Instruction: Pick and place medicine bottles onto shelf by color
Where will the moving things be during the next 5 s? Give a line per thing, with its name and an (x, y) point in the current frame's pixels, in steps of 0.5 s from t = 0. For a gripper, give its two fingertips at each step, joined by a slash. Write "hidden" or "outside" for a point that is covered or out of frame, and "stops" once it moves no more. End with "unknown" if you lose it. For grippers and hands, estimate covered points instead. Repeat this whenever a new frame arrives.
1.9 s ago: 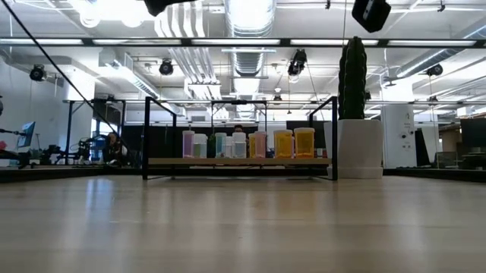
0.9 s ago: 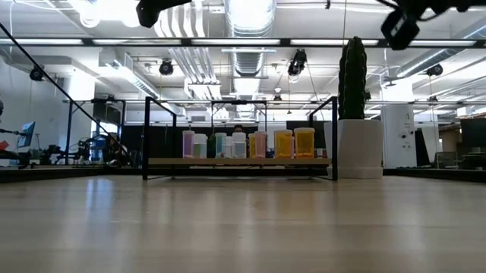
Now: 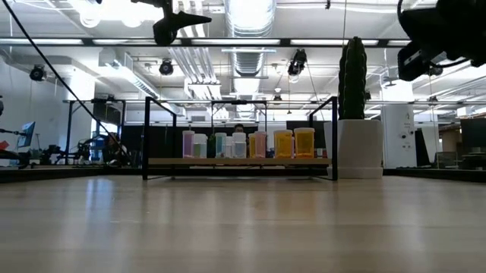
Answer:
robot's left gripper: (209, 17)/outside (197, 6)/outside (169, 1)/outside (173, 32)/(174, 10) (156, 49)/(155, 28) (133, 67)/(126, 49) (127, 82)/(113, 67) (124, 75)/(105, 57) (122, 78)/(107, 62) (121, 77)/(109, 64) (119, 75)/(105, 61)
robot's right gripper: (398, 27)/(398, 27) (397, 56)/(396, 57) (382, 82)/(381, 82) stops

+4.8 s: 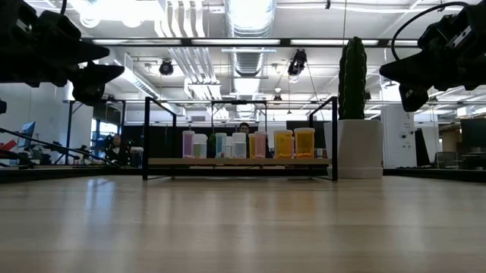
robot's left gripper: (120, 77)/(106, 63) (119, 74)/(105, 60) (117, 71)/(101, 56) (117, 70)/(101, 55) (115, 69)/(97, 55) (111, 68)/(110, 67) (112, 67)/(112, 67) (112, 69)/(112, 69) stops
robot's right gripper: (381, 82)/(381, 83) (381, 82)/(381, 83) (381, 82)/(381, 83) (381, 82)/(381, 83) (381, 82)/(381, 83) (381, 82)/(381, 83) (381, 82)/(381, 83) (381, 82)/(381, 83) (381, 82)/(381, 83) (381, 82)/(381, 83) (387, 73)/(387, 74)

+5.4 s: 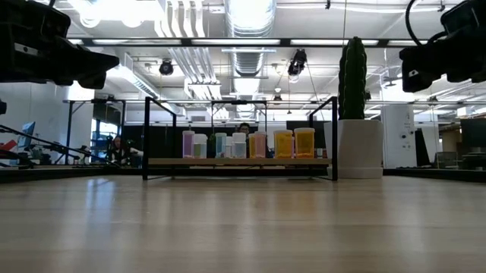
robot's right gripper: (403, 65)/(402, 65) (405, 8)/(404, 8) (404, 22)/(403, 22) (403, 66)/(403, 66) (392, 72)/(392, 72) (392, 79)/(392, 79) stops

